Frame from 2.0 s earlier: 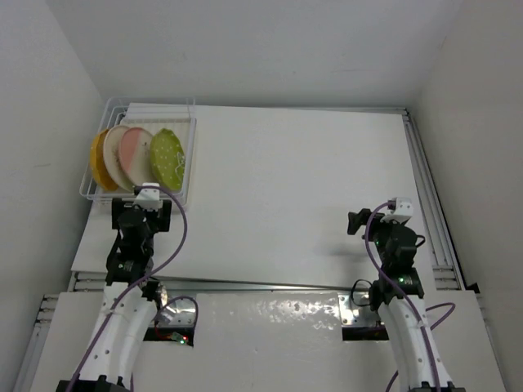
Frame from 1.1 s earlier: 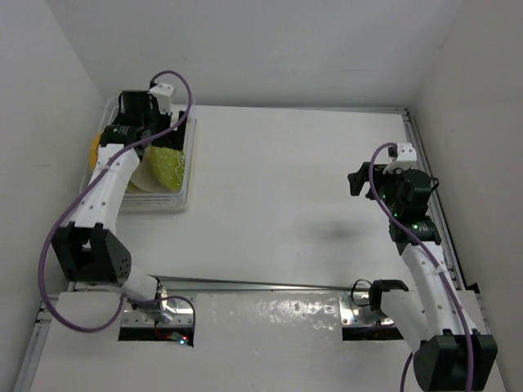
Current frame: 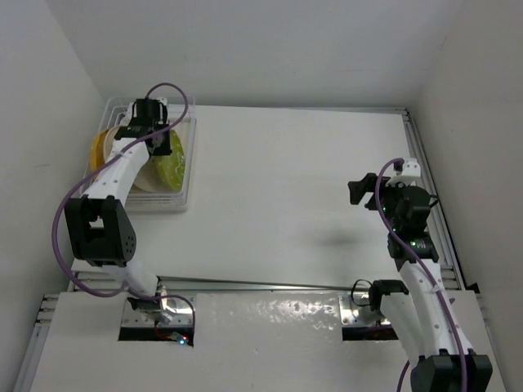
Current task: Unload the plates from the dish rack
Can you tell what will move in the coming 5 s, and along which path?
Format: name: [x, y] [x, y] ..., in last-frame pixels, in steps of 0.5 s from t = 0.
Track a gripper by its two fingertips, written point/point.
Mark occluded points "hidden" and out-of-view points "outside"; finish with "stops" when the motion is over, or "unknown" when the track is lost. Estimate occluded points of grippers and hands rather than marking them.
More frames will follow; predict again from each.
green polka-dot plate: [169, 159] [167, 130] [183, 118] [211, 126] [241, 121] [252, 121] [252, 128] [250, 132] stops
robot's left gripper: [159, 150]/[164, 150] [151, 122]/[156, 122] [173, 106]/[177, 107] [198, 115]/[202, 115] [236, 116]/[239, 115] [240, 122]/[242, 120] [237, 129]/[241, 123] [228, 140]/[239, 128] [218, 141]/[238, 130] [223, 93]/[236, 94] [124, 120]/[147, 121]
robot's right gripper: [351, 181]/[375, 183] [351, 182]/[374, 184] [339, 170]/[360, 169] [324, 159]/[342, 159] [324, 167]/[341, 171] [322, 167]/[338, 172] [320, 166]/[337, 170] [320, 167]/[338, 172] [323, 171]/[342, 175] [323, 175]/[342, 176] [320, 181]/[339, 181]

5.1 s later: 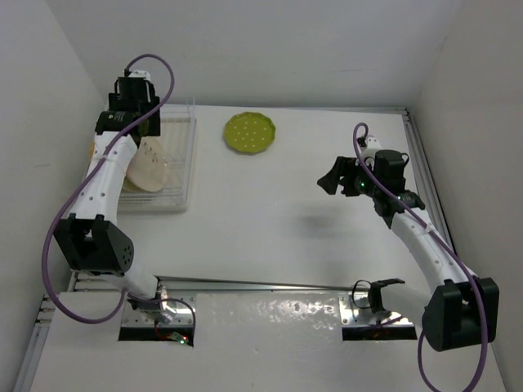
pink and cream plate: [143, 159] [143, 159] [143, 159] [144, 159] [142, 142] [154, 115] [213, 132] [218, 141] [223, 140] [285, 130] [336, 128]
robot's left gripper: [121, 128]/[143, 128] [115, 143]/[132, 141] [120, 151]/[133, 148] [133, 160]/[136, 160] [131, 148]/[133, 148] [132, 107]/[134, 107] [201, 126]/[202, 126] [209, 134]/[210, 135] [198, 128]/[208, 128] [170, 107]/[195, 105] [138, 111]/[168, 110]
robot's right gripper: [319, 180]/[338, 180] [316, 179]/[334, 179] [318, 186]/[336, 185] [317, 188]/[336, 187] [318, 187]/[337, 186] [309, 163]/[326, 163] [263, 133]/[275, 133] [239, 147]/[245, 146] [243, 151]/[244, 151] [292, 131]/[293, 132] [343, 144]/[343, 146]

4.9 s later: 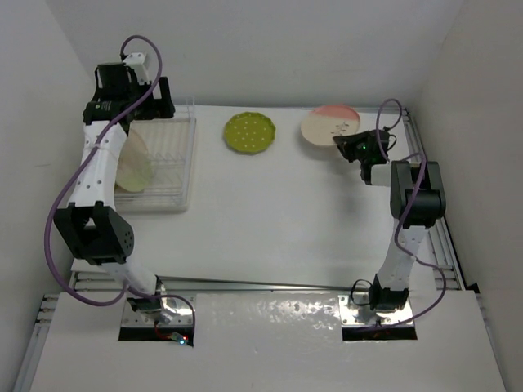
pink and cream plate: [330, 125] [353, 133] [374, 134] stops
cream and pale green plate: [127, 158] [127, 158] [127, 158] [127, 158] [127, 158] [127, 158] [127, 158] [127, 158] [127, 158] [126, 153] [120, 135]
robot's left gripper: [143, 109]/[172, 109] [131, 111]/[161, 111] [127, 113]/[157, 113] [123, 114]/[154, 114] [92, 122]/[110, 124] [96, 148]/[114, 147] [97, 147]/[111, 146] [98, 140]/[116, 138] [101, 146]/[111, 145] [104, 156]/[115, 154] [117, 154]/[119, 153]
robot's right gripper: [336, 137]/[336, 139] [366, 144]/[366, 146] [376, 143]/[375, 151] [383, 145]/[383, 162] [356, 142]/[368, 154] [338, 153]/[351, 161] stops

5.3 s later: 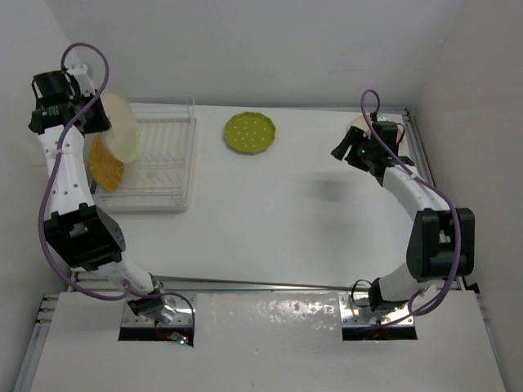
cream and pale green plate: [118, 127] [152, 104] [197, 124] [239, 132] [283, 128] [364, 123] [374, 129] [379, 131] [377, 133] stops
robot's left gripper: [107, 123]/[109, 123] [150, 99]/[152, 99] [201, 123]/[202, 124] [197, 121]/[205, 124] [167, 115]/[192, 117] [158, 122]/[185, 125] [155, 124]/[182, 127] [155, 124]/[182, 127] [156, 124]/[183, 127] [153, 122]/[181, 126] [91, 130]/[123, 134]
robot's right gripper: [335, 152]/[349, 158] [283, 123]/[302, 123] [239, 127]/[250, 123] [244, 132]/[245, 132] [306, 131]/[306, 132] [371, 138]/[371, 140] [383, 137]/[383, 139] [383, 142]/[383, 144] [378, 139]/[381, 152] [378, 142]/[384, 156] [352, 146]/[363, 157]

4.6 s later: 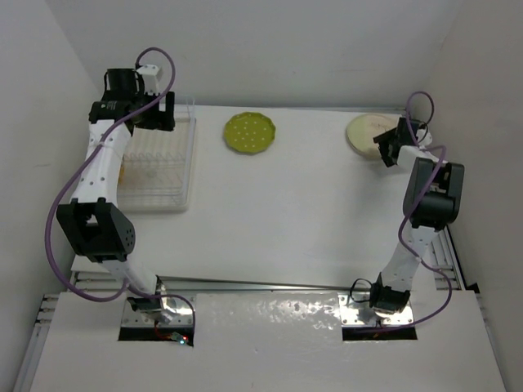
yellow polka-dot plate: [106, 160] [106, 160] [106, 160] [107, 156] [107, 147] [109, 153] [108, 153] [106, 147] [112, 151] stops
robot's left gripper: [144, 120]/[170, 123] [72, 140]/[105, 141] [87, 157]/[102, 155] [94, 158]/[101, 158] [95, 136]/[101, 136] [96, 144]/[101, 145] [95, 141]/[100, 141] [92, 134]/[97, 135] [94, 137]/[99, 137] [101, 134]/[106, 135] [98, 133]/[103, 134]
robot's right gripper: [377, 142]/[383, 155] [344, 148]/[356, 157] [334, 140]/[347, 148] [335, 143]/[348, 151] [331, 139]/[345, 146] stops

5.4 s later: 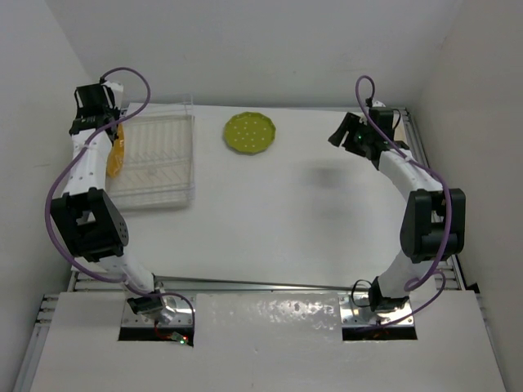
yellow polka-dot plate: [113, 147] [109, 146] [106, 145] [105, 145] [109, 147] [106, 147] [101, 147] stops
robot's left gripper: [96, 130]/[101, 131] [90, 131]/[95, 131] [84, 133]/[89, 132] [84, 132]/[89, 132] [93, 131]/[97, 132] [84, 127]/[89, 128] [80, 135]/[85, 134] [81, 134]/[85, 134] [81, 133]/[86, 133] stops
robot's right gripper: [332, 139]/[346, 144] [332, 137]/[347, 143] [333, 136]/[348, 142] [333, 135]/[348, 141] [333, 135]/[348, 141] [332, 136]/[347, 141] [234, 131]/[252, 129] [191, 164]/[205, 164] [197, 150]/[211, 151] [181, 140]/[192, 141] [186, 155]/[186, 155]

